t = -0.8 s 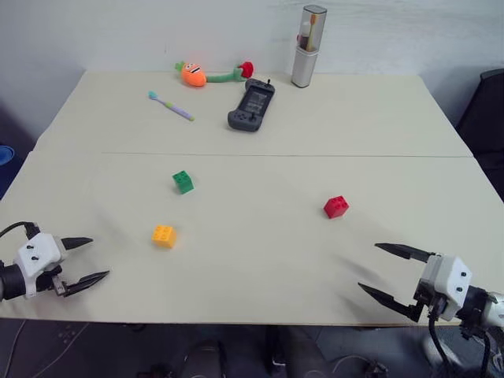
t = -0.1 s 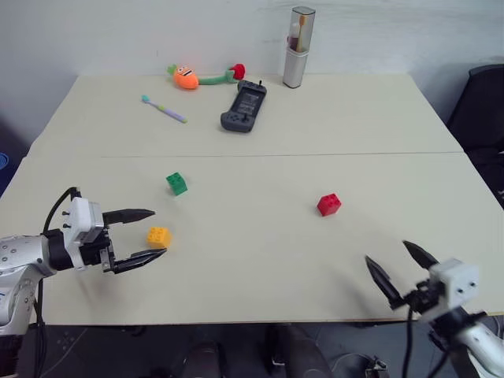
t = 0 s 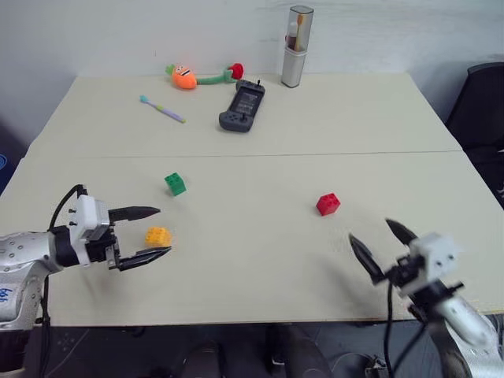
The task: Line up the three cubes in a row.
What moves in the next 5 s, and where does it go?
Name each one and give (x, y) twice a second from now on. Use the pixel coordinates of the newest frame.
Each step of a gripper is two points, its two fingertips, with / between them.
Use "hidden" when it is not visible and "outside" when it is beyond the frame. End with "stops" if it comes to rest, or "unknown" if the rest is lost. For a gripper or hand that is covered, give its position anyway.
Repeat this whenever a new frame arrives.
red cube: (328, 204) (335, 206) (315, 217) (308, 250) (309, 250) (310, 250) stops
green cube: (175, 184) (180, 182) (180, 182) (180, 182) (182, 181) (183, 180) (184, 180) (214, 188) (241, 211) (267, 244) (269, 250)
yellow cube: (158, 238) (163, 236) (163, 236) (163, 236) (164, 235) (165, 235) (165, 234) (169, 233) (170, 232) (171, 232) (167, 234)
left gripper: (161, 210)/(172, 247) (172, 209)/(184, 246) (169, 211)/(181, 248) (166, 215)/(179, 251) (168, 199)/(183, 229) (170, 182)/(187, 206) (176, 169)/(192, 187) (212, 179)/(220, 198) (241, 202)/(246, 224) (265, 233)/(269, 260) (239, 213)/(243, 248)
right gripper: (385, 218)/(349, 233) (347, 195)/(318, 205) (314, 203)/(307, 220) (299, 238)/(302, 257) (312, 217)/(307, 244) (326, 196)/(313, 230) (338, 180)/(317, 220) (354, 194)/(335, 235) (359, 208)/(344, 250) (356, 222)/(347, 266) (348, 218)/(339, 262)

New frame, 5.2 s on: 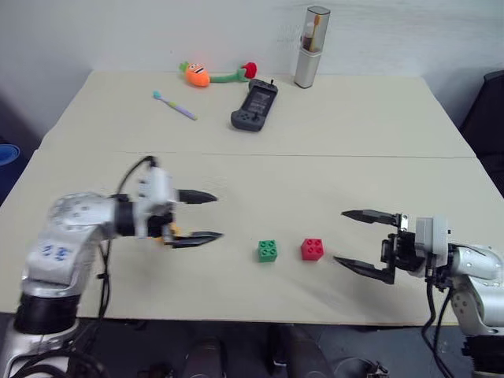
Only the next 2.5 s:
yellow cube: (167, 234) (169, 233) (171, 231) (175, 228) (201, 239) (222, 247)
left gripper: (218, 198)/(224, 235) (78, 233)/(100, 256) (135, 225)/(145, 246) (185, 222)/(184, 238) (212, 232)/(210, 249) (234, 240)/(231, 258)
right gripper: (341, 213)/(333, 257) (313, 213)/(310, 260) (329, 222)/(324, 268) (352, 232)/(342, 276) (359, 233)/(346, 276) (363, 233)/(347, 275)

